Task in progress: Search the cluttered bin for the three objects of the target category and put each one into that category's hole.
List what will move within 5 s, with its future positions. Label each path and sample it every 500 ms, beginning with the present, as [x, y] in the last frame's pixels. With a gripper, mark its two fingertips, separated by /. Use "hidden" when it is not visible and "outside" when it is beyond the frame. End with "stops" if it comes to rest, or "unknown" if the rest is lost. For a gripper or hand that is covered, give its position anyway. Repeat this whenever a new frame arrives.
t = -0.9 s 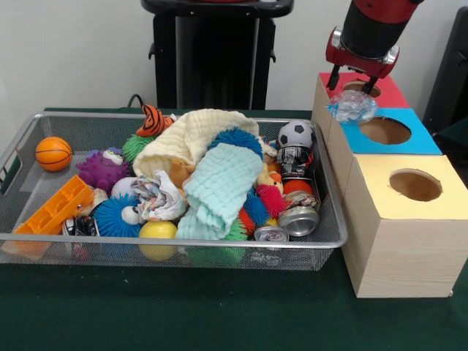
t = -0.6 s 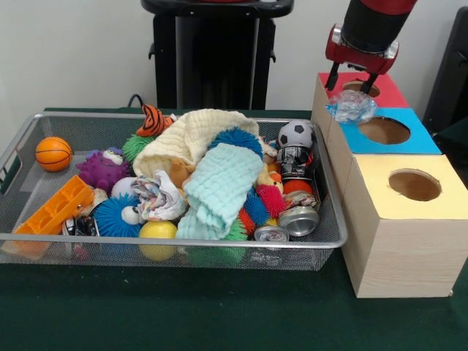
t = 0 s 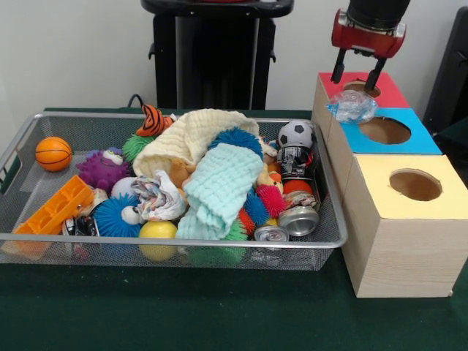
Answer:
crushed clear plastic bottle: [352, 107] [352, 107] [352, 107] [352, 107] [352, 107] [360, 107] [375, 106] [387, 106] [398, 108] [385, 120] hidden
robot gripper: [335, 82]/[369, 90] [345, 76]/[381, 82] [333, 76]/[369, 82] [319, 77]/[356, 83] [313, 86]/[350, 92] [330, 98]/[367, 103] [346, 100]/[383, 103] [358, 101]/[394, 104] [371, 110]/[406, 113] [359, 140]/[396, 144] [353, 140]/[391, 145]

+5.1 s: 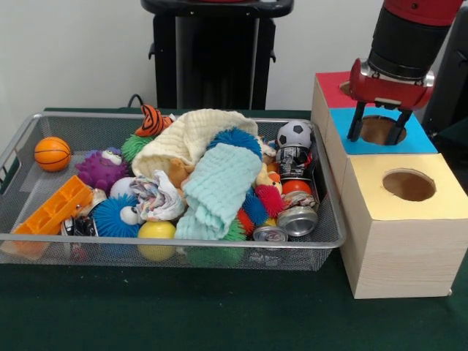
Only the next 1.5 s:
robot gripper: [352, 140]/[389, 145] [352, 140]/[389, 145] [350, 135]/[389, 143] [360, 91]/[401, 98]

